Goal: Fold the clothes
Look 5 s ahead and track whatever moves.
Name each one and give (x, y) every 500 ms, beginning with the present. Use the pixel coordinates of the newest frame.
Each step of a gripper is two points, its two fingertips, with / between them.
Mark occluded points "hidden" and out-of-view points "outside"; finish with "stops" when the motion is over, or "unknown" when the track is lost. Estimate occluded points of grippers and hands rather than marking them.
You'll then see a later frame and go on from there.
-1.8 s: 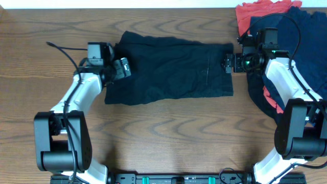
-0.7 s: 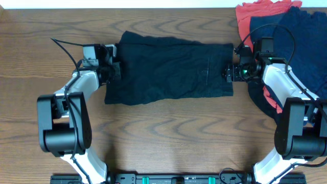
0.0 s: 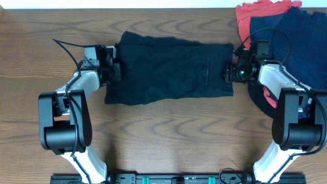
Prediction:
black shorts: (167, 70) (165, 70) (167, 72) (171, 71) (160, 71) (151, 71) (145, 72) (142, 72) (139, 72) (137, 71) (133, 70)
robot's left gripper: (118, 70)/(119, 70) (118, 71)/(119, 71) (118, 73)/(119, 73) (121, 76)/(122, 76) (124, 76)/(124, 76) (124, 76)/(124, 76) (124, 76)/(124, 76) (117, 74)/(133, 73) (105, 74)/(123, 71) (69, 81)/(85, 65) (61, 86)/(76, 69)
robot's right gripper: (222, 75)/(235, 76) (223, 75)/(227, 76) (228, 80)/(228, 80) (238, 70)/(238, 70) (206, 54)/(206, 54) (165, 48)/(165, 48) (138, 53)/(138, 53) (135, 54)/(135, 54) (134, 54)/(134, 54) (132, 49)/(132, 49) (108, 69)/(123, 51)

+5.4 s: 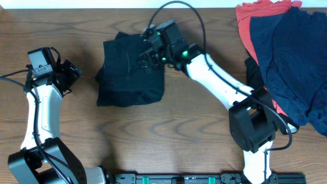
black shorts: (132, 70) (132, 70) (132, 70) (132, 70) (132, 70) (132, 70) (132, 70) (133, 70) (126, 65) (109, 54) (93, 42)
robot's left gripper: (57, 90)/(73, 71) (59, 89)/(77, 71) (60, 91)/(78, 73) (61, 92)/(79, 74) (62, 93)/(79, 74) (79, 76)/(99, 66) (95, 77)/(114, 75) (96, 73)/(114, 73) (113, 73)/(114, 73) (98, 59)/(98, 58) (80, 60)/(80, 59)
robot's right gripper: (139, 62)/(157, 50) (146, 88)/(159, 72) (141, 80)/(154, 63) (135, 78)/(149, 68) (142, 90)/(159, 80) (148, 89)/(165, 78) (173, 58)/(192, 50) (177, 56)/(196, 48) (179, 56)/(198, 47) stops

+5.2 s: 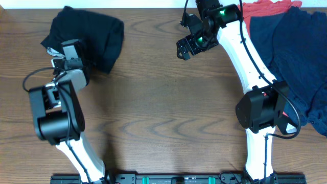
black shorts: (86, 38) (86, 35) (87, 32) stops
robot's left gripper: (80, 57)/(80, 56) (85, 52)/(83, 46) (91, 52)/(97, 34) (86, 58)/(105, 47) (79, 38)/(106, 34) (81, 42)/(107, 38) stops
robot's right gripper: (179, 56)/(199, 47) (178, 53)/(198, 44) (178, 52)/(197, 43) (177, 51)/(197, 42) (188, 30)/(213, 17) (224, 38)/(259, 21) (225, 46)/(260, 30) (225, 46)/(260, 30) (223, 22)/(260, 6) (224, 35)/(256, 25) (229, 69)/(260, 62)

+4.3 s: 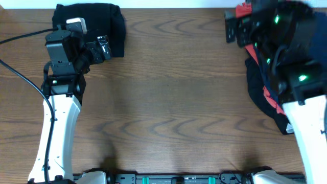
robot's left gripper: (81, 42)/(107, 38) (81, 42)/(107, 38) (81, 42)/(107, 38) (81, 42)/(107, 38) (81, 42)/(107, 38) (81, 42)/(107, 38) (81, 42)/(107, 38) (81, 42)/(107, 38) (81, 44)/(107, 40) (80, 56)/(110, 57) (82, 86)/(112, 87)
robot's right gripper: (225, 16)/(260, 4) (229, 54)/(261, 46) (230, 86)/(261, 79) (230, 96)/(260, 90) (230, 101)/(260, 95) (228, 106)/(257, 100) stops

